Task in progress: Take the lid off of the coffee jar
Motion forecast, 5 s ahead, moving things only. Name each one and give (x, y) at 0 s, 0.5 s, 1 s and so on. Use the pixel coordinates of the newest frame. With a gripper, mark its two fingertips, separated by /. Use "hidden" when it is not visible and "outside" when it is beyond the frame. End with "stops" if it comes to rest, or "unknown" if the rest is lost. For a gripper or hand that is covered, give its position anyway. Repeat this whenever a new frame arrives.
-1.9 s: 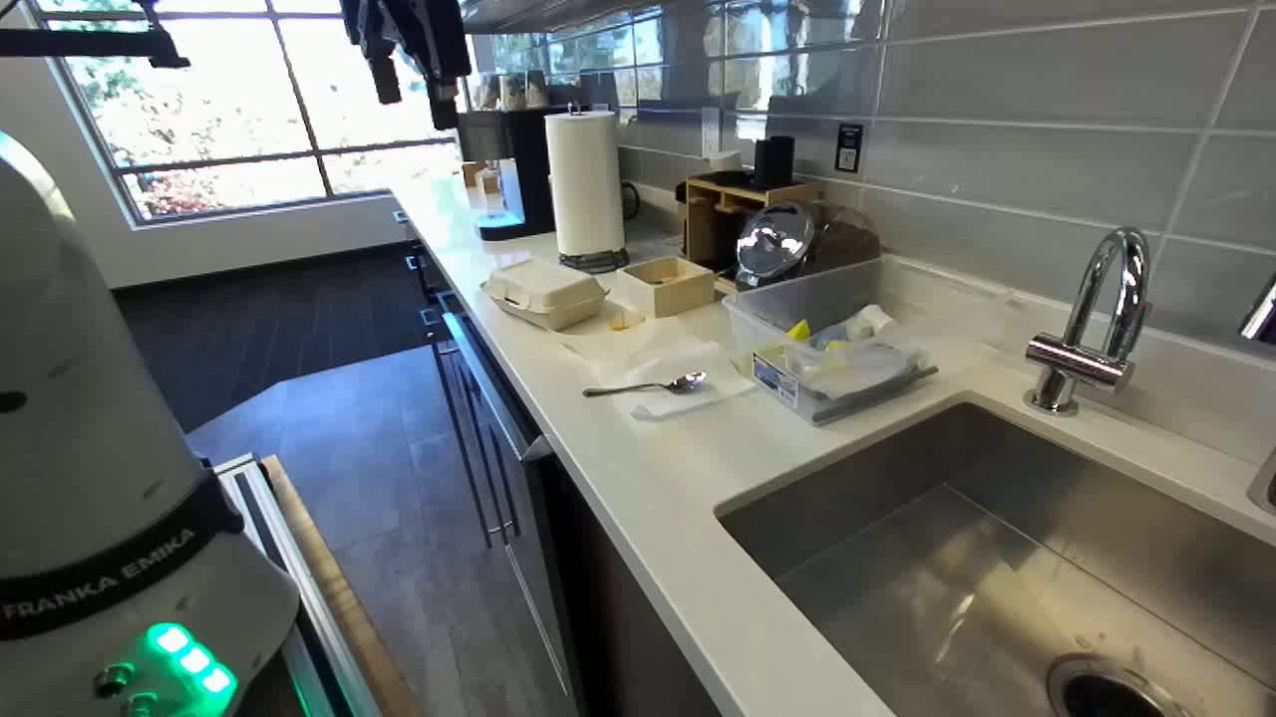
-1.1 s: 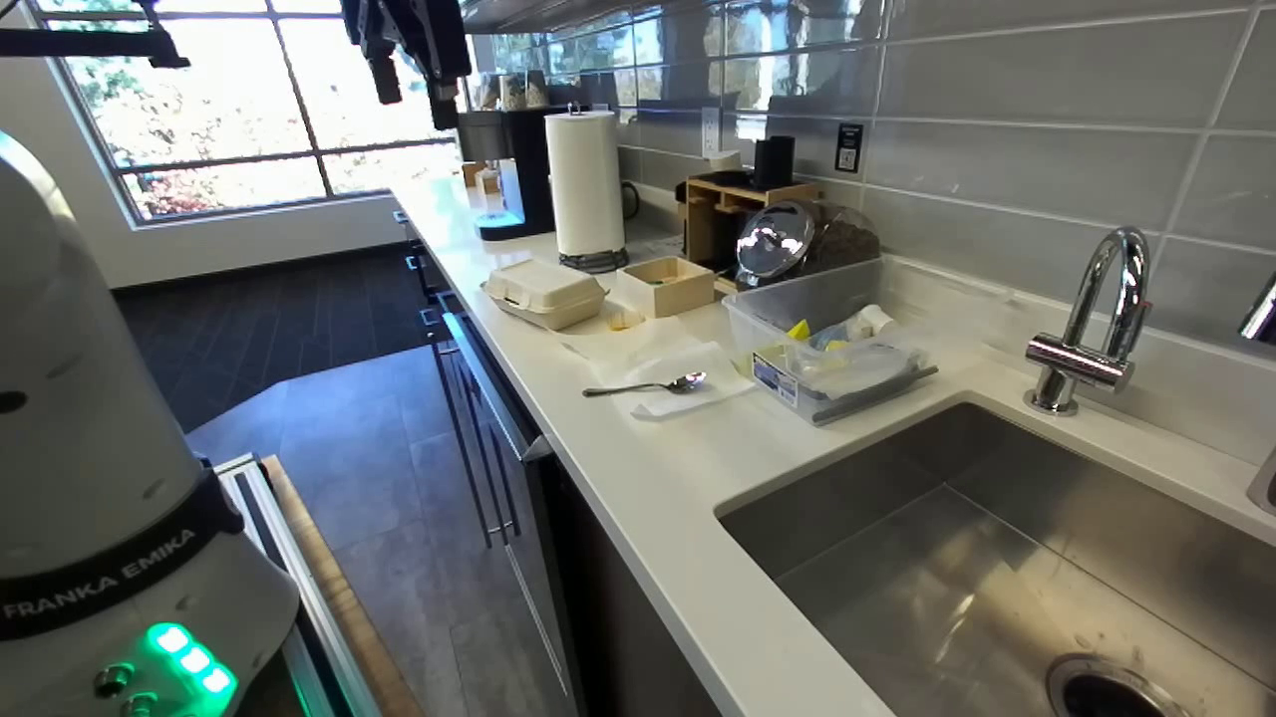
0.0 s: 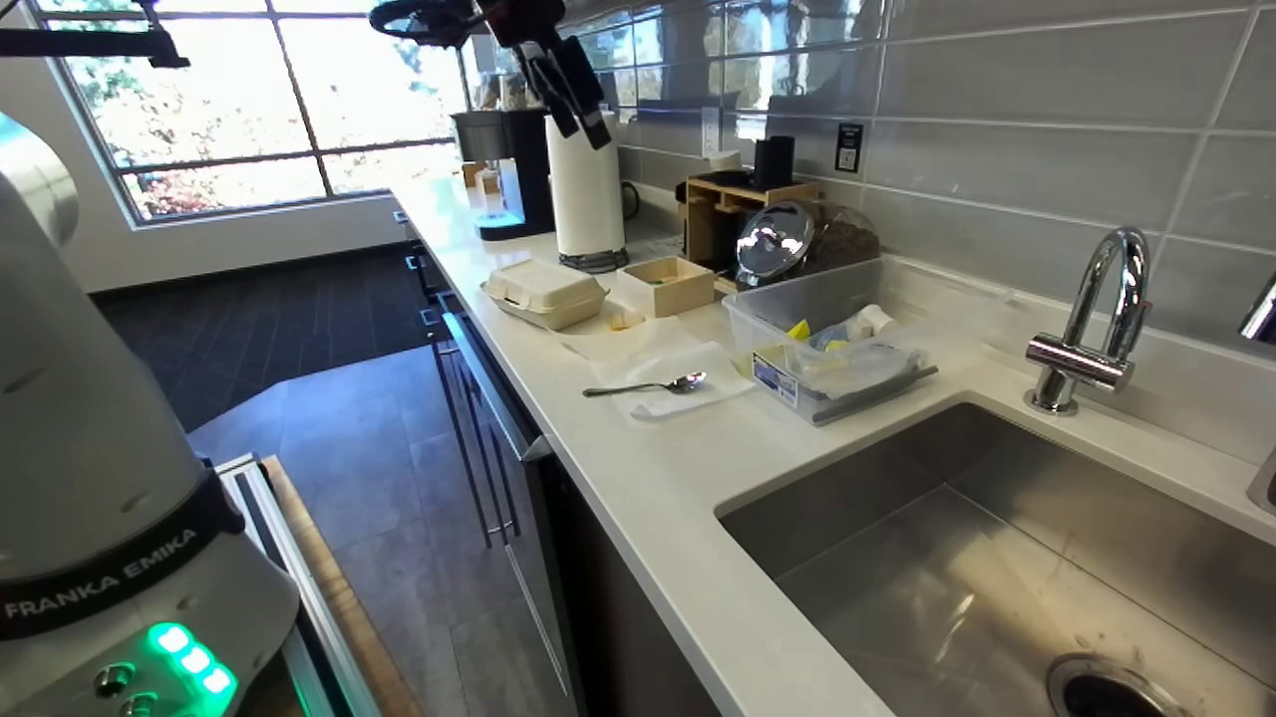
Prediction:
gripper: (603, 144)/(573, 135) (662, 157)/(631, 145) (710, 174)/(675, 165) (737, 189)/(702, 179) (751, 203)/(721, 193) (756, 201)/(725, 191) (769, 210)/(736, 199) (775, 220)/(740, 208) (774, 226)/(742, 214) (782, 233)/(751, 221) (776, 236)/(760, 230)

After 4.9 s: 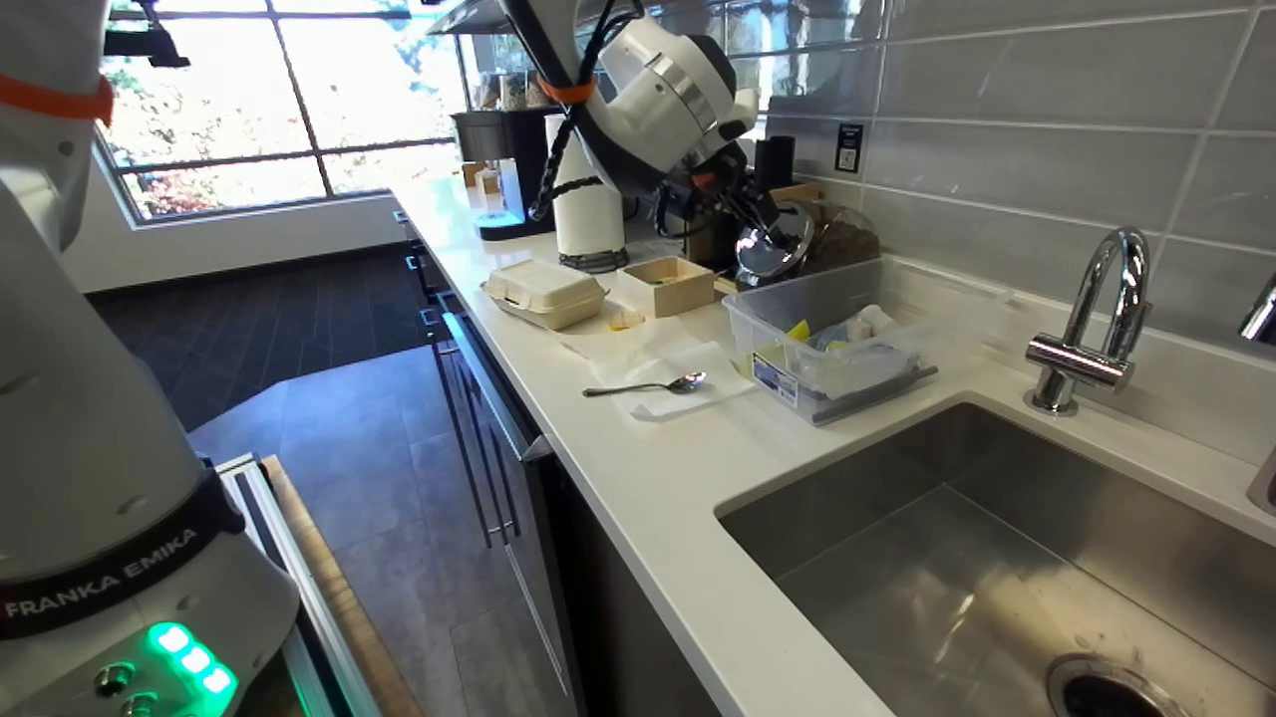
round shiny metal jar lid: (774, 241) (774, 241) (772, 241) (768, 229) (766, 205) (712, 210) (668, 211) (655, 212) (646, 217) (646, 228) (647, 235)
gripper: (777, 237)/(759, 230) (776, 236)/(760, 230) (775, 234)/(759, 228) (776, 219)/(759, 213) (774, 195)/(757, 190) (722, 204)/(707, 197) (676, 206)/(661, 199) (676, 207)/(661, 200) (649, 212)/(634, 204) (659, 223)/(641, 217) (659, 231)/(640, 226)

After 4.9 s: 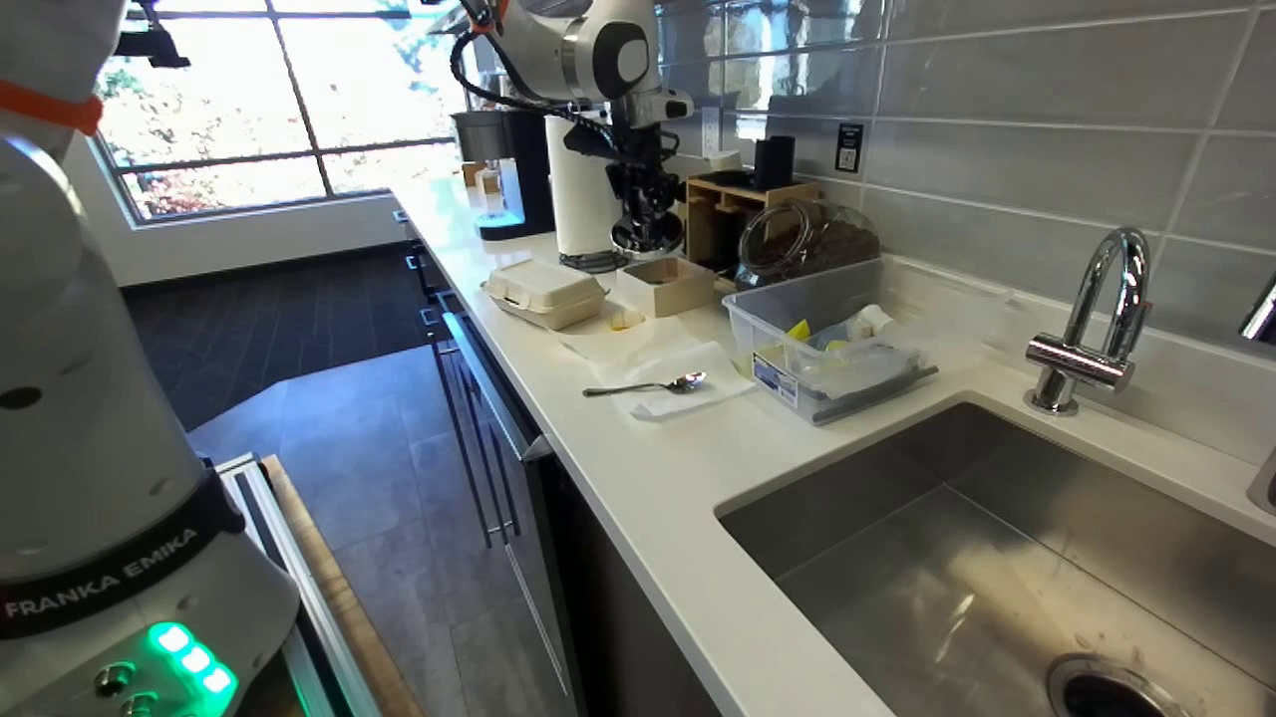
round shiny metal jar lid: (646, 233) (650, 242) (653, 252) (656, 259) stops
gripper: (657, 229)/(639, 223) (667, 237)/(648, 234) (669, 245)/(649, 243) (669, 250)/(649, 248) stops

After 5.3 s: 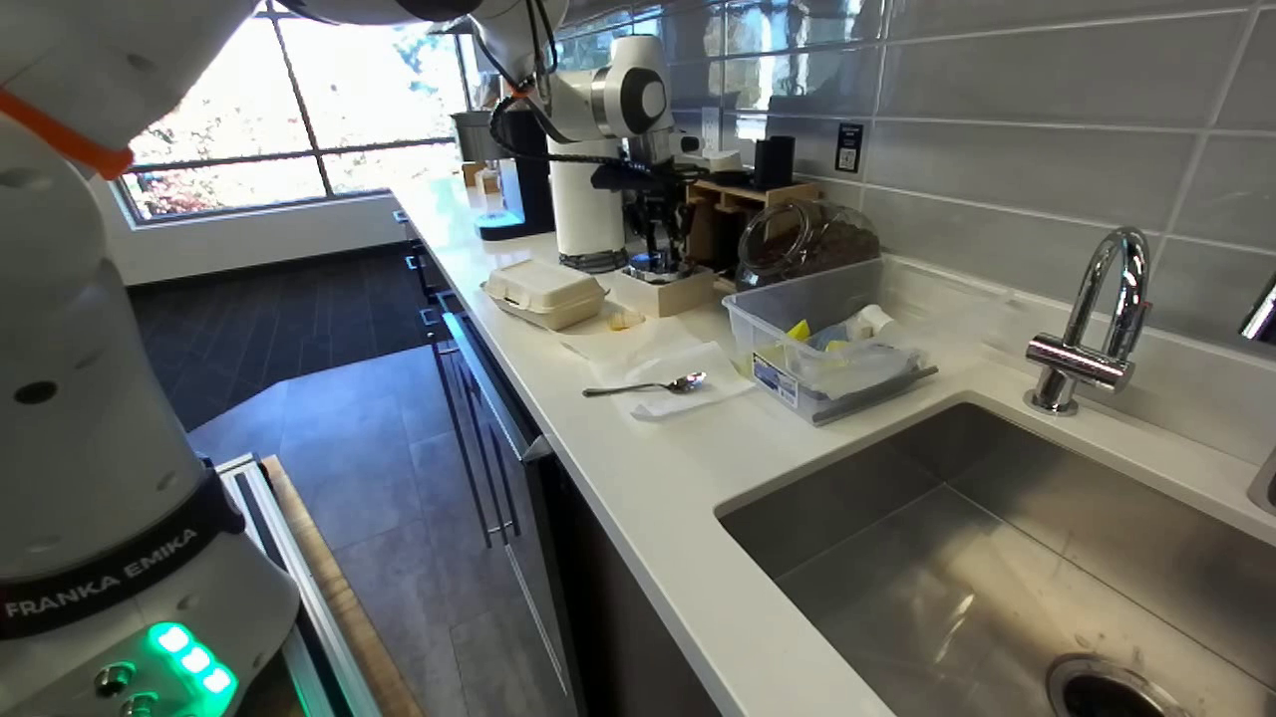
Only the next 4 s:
gripper: (676, 257)/(656, 256) (683, 257)/(645, 255) (686, 239)/(647, 235) (685, 215)/(648, 206) (682, 204)/(646, 190) (671, 191)/(639, 176) (663, 179)/(635, 165) stops

